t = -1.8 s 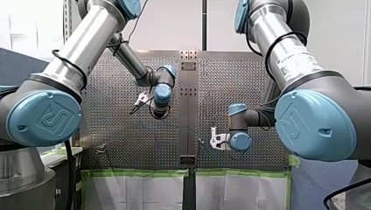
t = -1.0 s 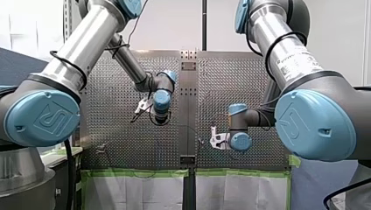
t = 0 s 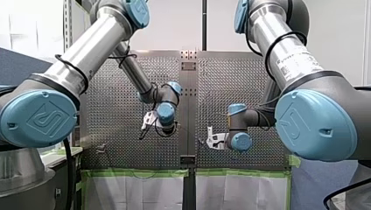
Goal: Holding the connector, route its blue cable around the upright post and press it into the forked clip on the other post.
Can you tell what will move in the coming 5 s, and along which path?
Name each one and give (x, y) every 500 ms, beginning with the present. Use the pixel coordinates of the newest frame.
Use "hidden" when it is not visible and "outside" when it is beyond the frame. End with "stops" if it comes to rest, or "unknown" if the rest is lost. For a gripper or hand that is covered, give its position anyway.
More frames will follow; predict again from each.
robot's left gripper: (169, 130) (172, 130) (176, 133) (180, 139) (183, 138) (182, 137) (182, 137) (183, 138) (184, 138) stops

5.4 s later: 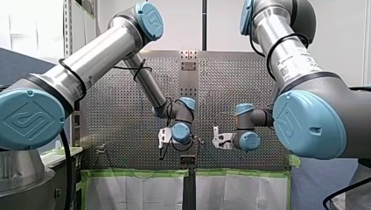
blue cable with connector: (169, 146) (170, 148) (171, 149) (173, 150) (174, 150) stops
robot's left gripper: (186, 139) (186, 142) (187, 145) (190, 144) (191, 148) (193, 147) (194, 149) (193, 147) (193, 145) (191, 146) (192, 148)
robot's right gripper: (226, 140) (226, 142) (229, 144) (234, 142) (237, 144) (240, 143) (239, 144) (238, 143) (239, 142) stops

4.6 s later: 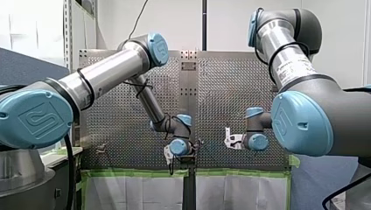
robot's left gripper: (191, 148) (191, 148) (190, 147) (189, 147) (188, 147) (189, 144) (189, 145) (190, 149) (194, 146) (197, 144) (198, 145)
robot's right gripper: (238, 140) (239, 140) (243, 138) (244, 144) (246, 146) (244, 140) (244, 138) (244, 140) stops

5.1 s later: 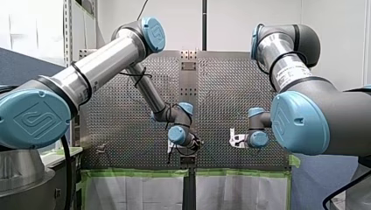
robot's left gripper: (198, 145) (197, 146) (196, 138) (192, 128) (188, 117) (182, 110) (177, 103) (171, 117) (162, 127) stops
robot's right gripper: (244, 141) (244, 141) (244, 141) (244, 142) (245, 142) (245, 142) (244, 142) (244, 142) (244, 142) (245, 140) (247, 129)

